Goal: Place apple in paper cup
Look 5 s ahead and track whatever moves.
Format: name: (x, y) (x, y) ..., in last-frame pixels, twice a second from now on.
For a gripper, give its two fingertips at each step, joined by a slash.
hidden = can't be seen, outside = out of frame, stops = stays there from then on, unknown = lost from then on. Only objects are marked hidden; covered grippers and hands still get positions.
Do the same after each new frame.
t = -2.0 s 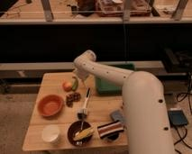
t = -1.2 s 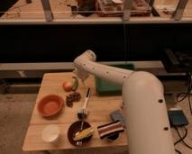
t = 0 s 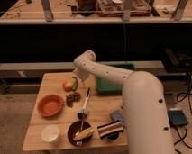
robot's right gripper: (84, 86)/(73, 73) (79, 82)/(66, 70) (79, 82)/(66, 70) (75, 82)/(61, 72) (75, 83)/(61, 73) (72, 84)/(58, 75) (72, 85)/(59, 77) (70, 85)/(61, 79) (70, 85)/(61, 79) (69, 86)/(60, 80) (68, 87)/(59, 81)

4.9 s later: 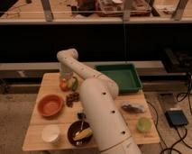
red apple: (64, 86) (64, 86) (63, 87) (63, 85) (61, 85) (60, 87) (58, 88) (49, 96) (44, 101) (43, 103) (44, 111)
robot's right gripper: (68, 87)/(60, 81) (67, 88)/(58, 82) (65, 87)/(59, 84) (64, 86)/(59, 82) (62, 85)/(56, 81) (58, 86)/(54, 84) (57, 86)/(53, 84) (47, 94)/(43, 92) (39, 102)/(34, 100) (40, 102)/(34, 100) (41, 110)/(35, 110)

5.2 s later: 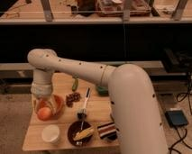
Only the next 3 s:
red apple: (45, 114) (48, 121) (48, 124) (48, 127) (47, 129) (44, 129) (41, 129)
robot's right gripper: (42, 113)/(36, 113) (46, 119)/(40, 118) (47, 121)/(41, 121) (46, 126)/(40, 126) (45, 128)/(39, 127) (50, 128)/(32, 127) (52, 128)/(29, 127)

